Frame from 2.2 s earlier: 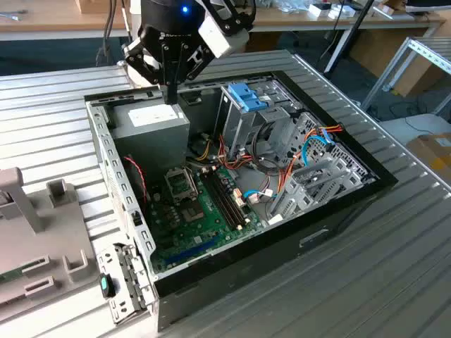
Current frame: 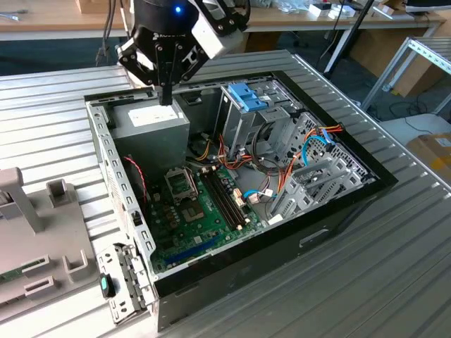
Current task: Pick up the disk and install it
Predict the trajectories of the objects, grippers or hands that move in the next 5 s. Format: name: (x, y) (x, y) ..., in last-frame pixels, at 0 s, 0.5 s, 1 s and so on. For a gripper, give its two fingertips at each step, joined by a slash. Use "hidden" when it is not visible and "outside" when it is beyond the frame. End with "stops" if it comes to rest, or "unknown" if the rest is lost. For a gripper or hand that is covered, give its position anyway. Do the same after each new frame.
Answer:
gripper: (167, 103)/(167, 103) (165, 104)/(165, 104) (161, 104)/(161, 104) (155, 105)/(154, 106) (150, 106)/(150, 106) (144, 107)/(144, 107) (140, 108)/(140, 108) (135, 109)/(135, 109) (129, 110)/(129, 110) (122, 111)/(121, 111) (111, 113)/(111, 113)

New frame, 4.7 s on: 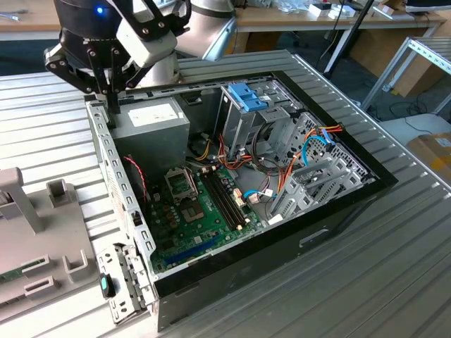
gripper: (118, 112)/(118, 112) (107, 114)/(106, 114) (99, 115)/(99, 115) (88, 118)/(87, 118) (82, 119)/(82, 119) (73, 120)/(73, 120) (64, 122)/(63, 122) (56, 124)/(55, 124) (35, 128)/(35, 128) (32, 126)/(31, 126) (25, 122)/(25, 122)

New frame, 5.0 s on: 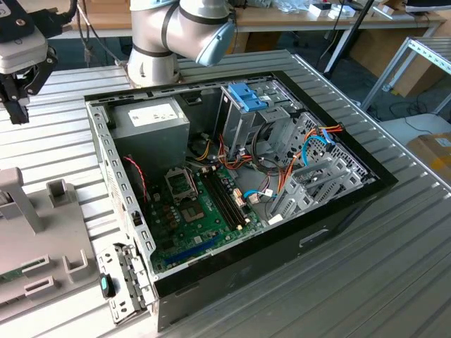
gripper: (25, 122)/(25, 122) (16, 124)/(15, 124) outside outside outside outside outside outside outside outside outside

